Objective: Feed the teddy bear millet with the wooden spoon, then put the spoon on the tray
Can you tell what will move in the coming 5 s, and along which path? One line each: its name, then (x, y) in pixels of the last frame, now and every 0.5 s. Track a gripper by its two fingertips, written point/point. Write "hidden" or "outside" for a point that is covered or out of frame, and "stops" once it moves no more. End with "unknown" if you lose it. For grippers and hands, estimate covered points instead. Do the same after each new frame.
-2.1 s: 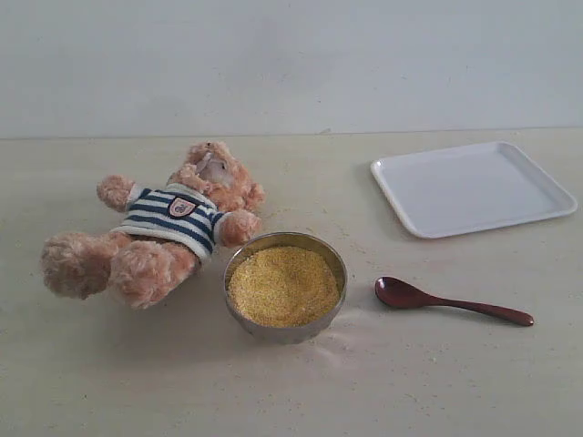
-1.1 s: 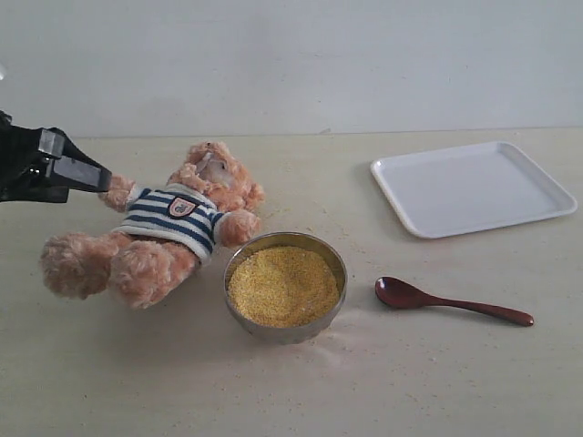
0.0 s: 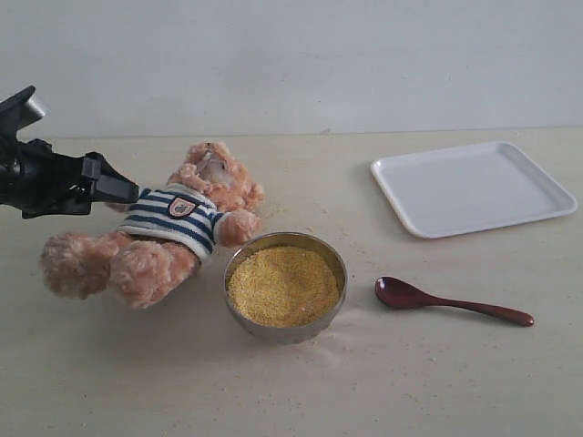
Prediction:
teddy bear in striped sweater: (159, 224) (159, 224) (158, 224) (148, 218) (104, 188) (93, 192) (89, 225) (83, 270) (80, 264) stops
robot's left gripper: (98, 203)/(143, 193) (103, 219)/(153, 205) (144, 235)/(185, 219) (160, 235)/(177, 231) (114, 188)/(122, 177) (93, 209)/(103, 197) (89, 224)/(97, 214) (62, 286)/(79, 279) (61, 277)/(78, 268) stops

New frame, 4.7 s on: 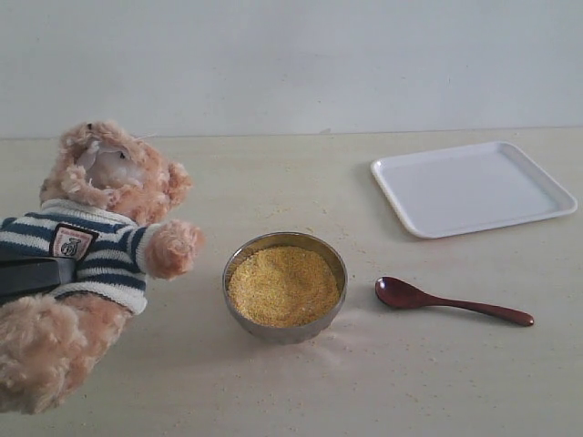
dark red wooden spoon: (448, 302) (448, 302) (448, 302) (448, 302) (448, 302) (448, 302) (448, 302) (447, 314) (446, 323) stops
robot's right gripper: outside outside (495, 266)/(528, 204) (484, 265)/(508, 228) (485, 317)/(507, 273) (493, 333)/(508, 288) (487, 352)/(501, 312) (446, 359)/(473, 341) (436, 327)/(470, 309) (465, 353)/(501, 328) (472, 381)/(508, 356)

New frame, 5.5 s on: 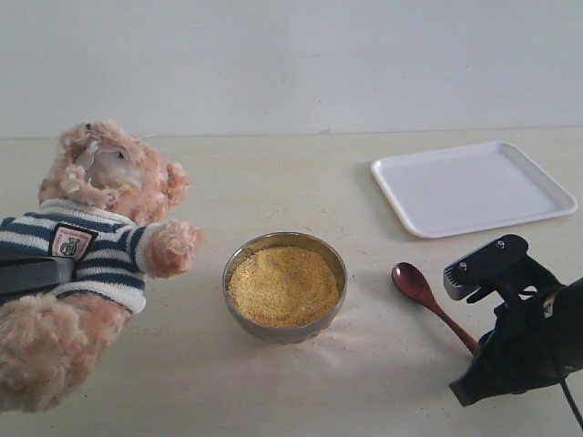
dark red wooden spoon: (445, 318) (424, 290) (411, 242) (379, 242) (350, 250) hidden hidden hidden hidden (330, 277) (325, 265)
robot's right gripper: (483, 378)/(496, 369) (469, 344)/(480, 331) (477, 280)/(484, 261) (453, 262)/(455, 241) (425, 245)/(422, 226) (400, 254)/(396, 235) (398, 278)/(395, 259) (388, 301)/(390, 281) (376, 320)/(385, 302) (367, 331)/(379, 316) (363, 326)/(376, 311)

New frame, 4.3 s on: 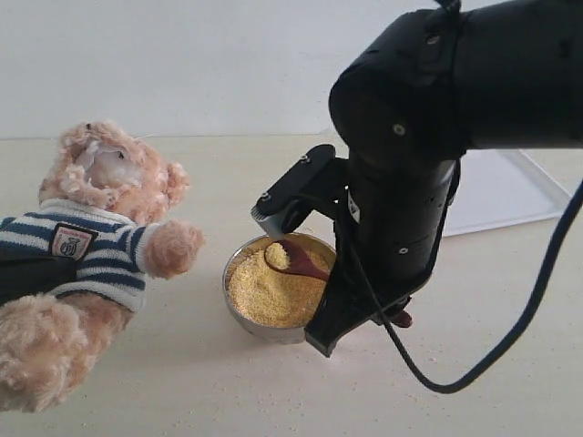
dark red wooden spoon: (332, 280) (327, 269) (322, 258) (279, 203) (180, 177) (180, 187) (171, 173) (168, 167) (168, 165) hidden hidden
robot's right gripper: (371, 322)/(382, 307) (360, 332)/(372, 317) (366, 304)/(378, 288) (329, 249)/(341, 232) (243, 217)/(253, 198) (239, 220)/(248, 201) (235, 202)/(241, 183) (235, 196)/(238, 176) (229, 176)/(228, 156) (232, 155)/(227, 134) (230, 157)/(226, 135)

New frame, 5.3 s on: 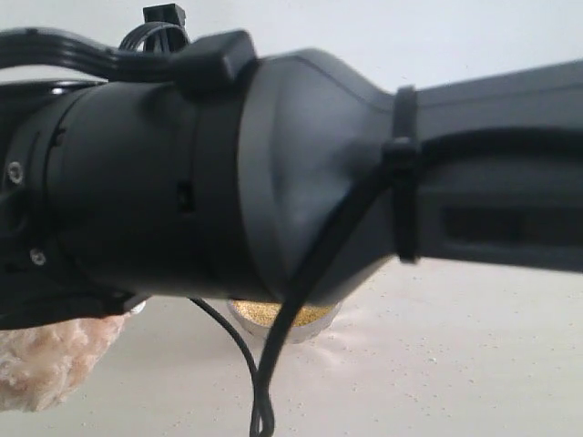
dark red wooden spoon: hidden hidden (332, 198) (363, 208) (334, 245) (321, 244) (325, 275) (325, 286) (338, 273) (340, 279) (341, 282)
robot's right gripper: (224, 153)/(220, 131) (234, 171)/(233, 149) (322, 173)/(330, 152) (412, 243)/(420, 224) (386, 267)/(389, 248) (379, 249)/(379, 230) (407, 295)/(405, 275) (380, 321)/(383, 302) (390, 290)/(393, 271) (390, 299)/(392, 279) (399, 299)/(402, 279)

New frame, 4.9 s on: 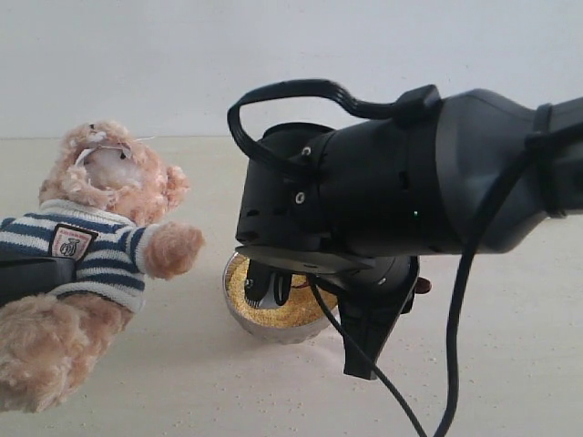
dark red wooden spoon: (343, 281) (334, 287) (328, 283) (338, 265) (266, 228) (202, 194) (176, 177) (176, 182) (173, 179) (174, 176) hidden
robot's right gripper: (398, 300)/(401, 280) (392, 320)/(398, 300) (348, 337)/(361, 321) (387, 313)/(398, 295) (329, 229)/(340, 210) (258, 242)/(269, 223) (237, 216)/(247, 197) (236, 212)/(243, 193) (233, 202)/(237, 182) (231, 184)/(233, 164) (236, 179)/(235, 158)

